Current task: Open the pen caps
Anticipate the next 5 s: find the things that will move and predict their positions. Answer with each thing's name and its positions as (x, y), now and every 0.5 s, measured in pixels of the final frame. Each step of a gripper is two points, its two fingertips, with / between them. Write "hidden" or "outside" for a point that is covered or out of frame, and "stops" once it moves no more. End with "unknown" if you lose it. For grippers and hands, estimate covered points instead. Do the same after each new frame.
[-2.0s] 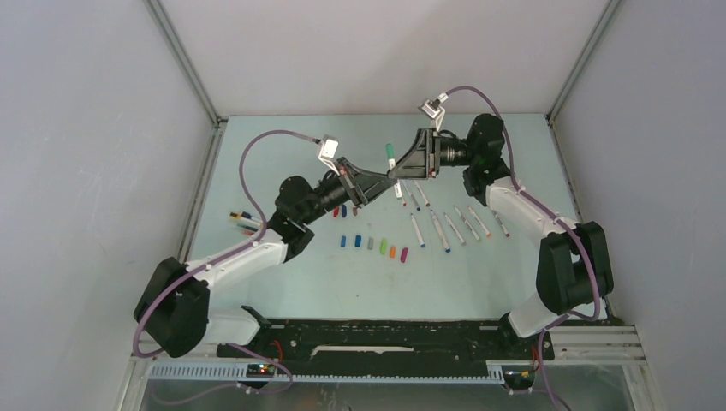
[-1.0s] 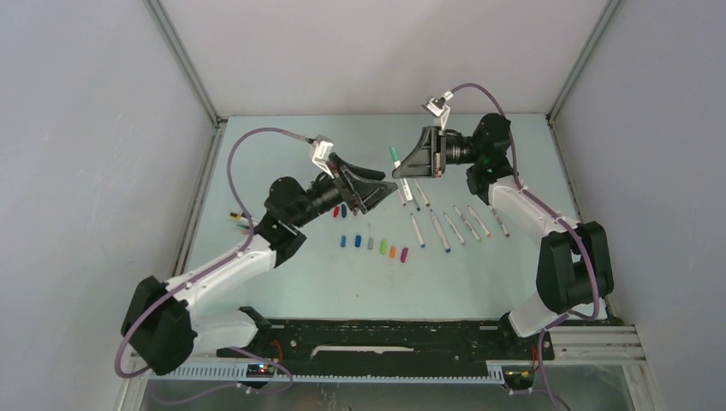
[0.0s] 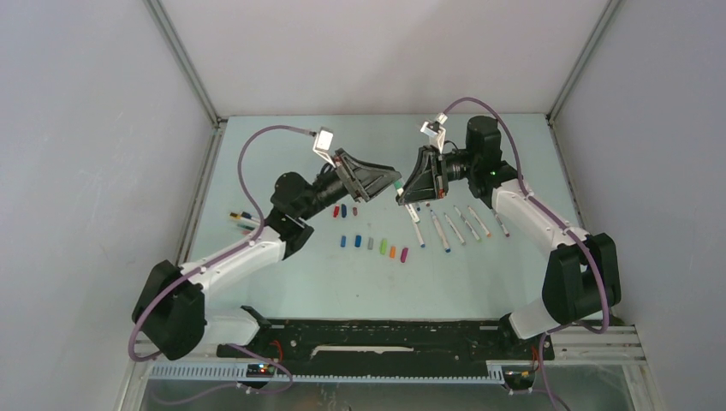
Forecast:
green marker cap: (398, 183) (398, 184) (391, 170) (345, 109) (322, 127) (338, 171) (343, 182) (344, 182) (350, 188) (369, 203) (370, 203)
white marker: (408, 203) (409, 203) (407, 206) (401, 209) (419, 194) (431, 184) (435, 186) (433, 191) stops
robot's left gripper: (395, 169)/(400, 173) (400, 174)/(404, 176) (401, 172)/(401, 172) (332, 79)/(332, 79) (320, 120)/(320, 120) (339, 165)/(339, 165) (344, 173)/(344, 173) (345, 174)/(345, 174) (352, 180)/(352, 180) (372, 198)/(373, 198) (371, 199)/(374, 198)
robot's right gripper: (397, 200)/(397, 199) (397, 200)/(396, 200) (396, 201)/(396, 200) (388, 213)/(388, 213) (411, 191)/(411, 191) (426, 178)/(427, 178) (431, 184)/(432, 183) (430, 190)/(434, 190) (432, 191)/(439, 189) (443, 188)/(453, 180) (444, 190)/(454, 182)

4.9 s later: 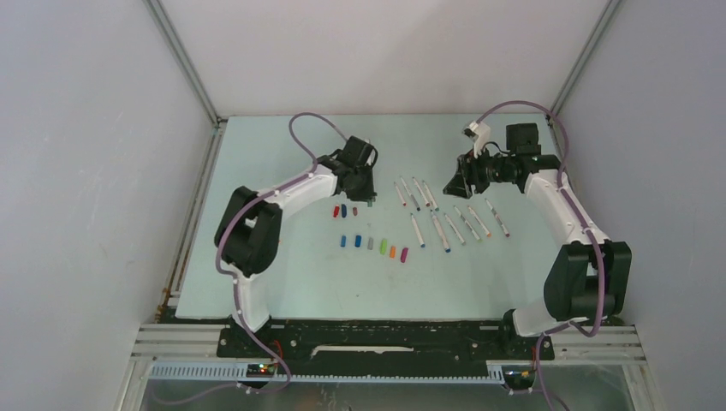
red pen: hidden hidden (260, 235) (260, 235) (260, 235) (260, 235) (260, 237) (262, 240) (268, 244) (272, 250) (287, 258)
robot's left gripper: (371, 199)/(374, 199) (367, 204)/(372, 203) (361, 196)/(367, 196) (297, 196)/(317, 191) (251, 222)/(267, 205) (257, 241)/(262, 235) (259, 238)/(262, 235) (260, 243)/(261, 242) (268, 251)/(269, 249) (274, 249)/(275, 248) (279, 258)/(279, 258)

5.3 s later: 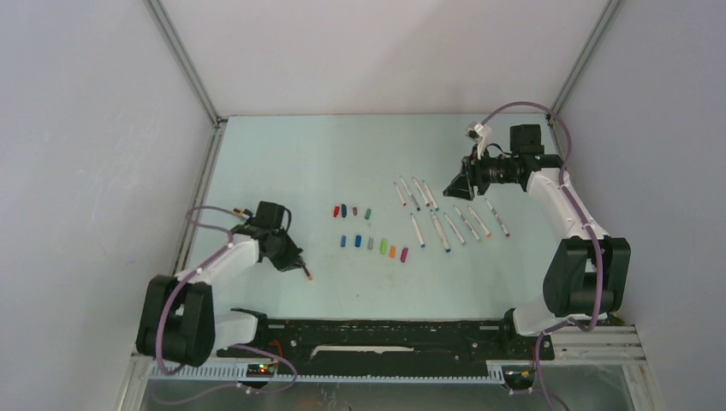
red pen: (301, 262) (307, 257) (311, 253) (311, 254) (311, 251) (320, 225) (362, 179) (394, 170) (405, 169) stops
clear pen cap: hidden hidden hidden hidden hidden hidden (356, 157) (389, 144) (401, 143) stops
robot's left gripper: (302, 263)/(302, 263) (310, 256)/(313, 255) (310, 257)/(313, 255) (310, 257)/(315, 255) (312, 256)/(312, 256) (318, 230)/(318, 230) (368, 188)/(368, 188) (400, 174)/(400, 174) (409, 174)/(409, 174) (407, 173)/(412, 175) (384, 153)/(401, 154)
robot's right gripper: (444, 192)/(451, 184) (444, 193)/(451, 184) (444, 193)/(451, 185) (444, 193)/(451, 184) (448, 191)/(454, 183) (426, 203)/(430, 192) (404, 207)/(404, 197) (404, 198)/(403, 191) (402, 195)/(401, 192) (402, 192)/(402, 192) (403, 199)/(403, 199)

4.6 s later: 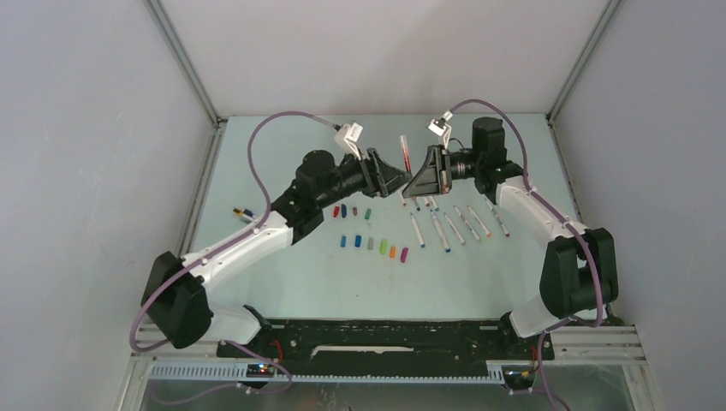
red pen: (407, 169) (407, 175) (407, 177) (406, 178) (406, 179) (400, 186) (411, 186) (431, 183) (443, 186) (444, 193) (440, 196)
robot's left gripper: (398, 172)/(412, 175) (385, 150)/(400, 150) (396, 155)/(405, 154) (403, 147)/(407, 146) (408, 150)/(412, 149) (389, 113)/(389, 113) (337, 79)/(338, 79) (346, 160)/(346, 160) (345, 172)/(345, 172) (350, 175)/(351, 174) (366, 187)/(367, 187)
robot's right gripper: (402, 194)/(402, 193) (403, 200)/(403, 200) (401, 202)/(401, 202) (401, 203)/(400, 203) (401, 203)/(400, 203) (396, 206)/(396, 206) (402, 204)/(402, 204) (440, 202)/(440, 202) (448, 199)/(449, 199) (447, 204)/(450, 203) (445, 205)/(450, 203)

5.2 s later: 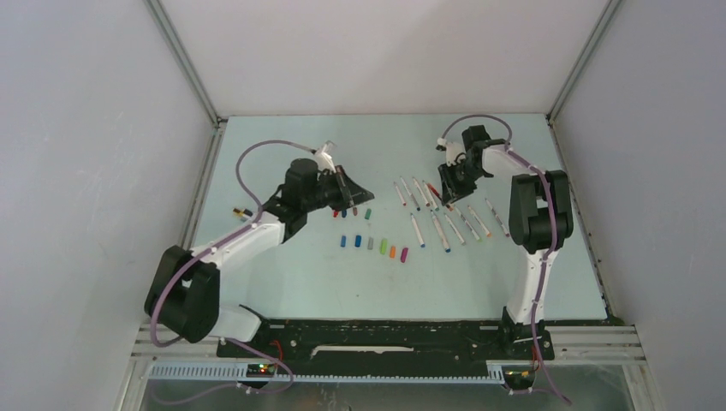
robot's left gripper: (371, 196)/(372, 196) (380, 207)/(380, 207) (378, 211)/(379, 211) (377, 212)/(378, 212) (374, 215)/(378, 216) (374, 214)/(380, 215) (357, 182)/(367, 183) (266, 195)/(295, 180) (262, 222)/(277, 208) (262, 224)/(268, 218) (263, 225)/(267, 221)
robot's right gripper: (443, 203)/(449, 202) (440, 186)/(445, 183) stops

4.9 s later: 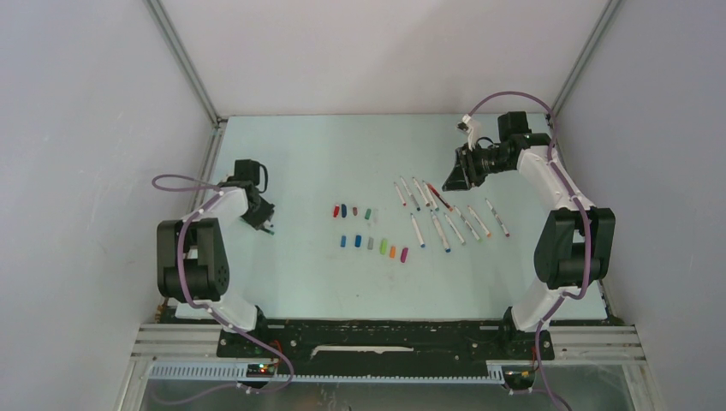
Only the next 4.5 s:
dark green pen: (258, 227) (258, 227) (258, 226) (259, 226) (260, 225) (264, 231) (269, 238) (285, 243) (300, 243) (310, 243)
robot's left gripper: (262, 225)/(267, 220) (263, 226)/(266, 222) (263, 228)/(266, 224) (261, 230)/(265, 226) (263, 233)/(267, 228) (264, 231)/(266, 229) (268, 239)/(268, 238) (290, 250)/(292, 249) (310, 250)/(311, 249) (314, 251)/(320, 247)

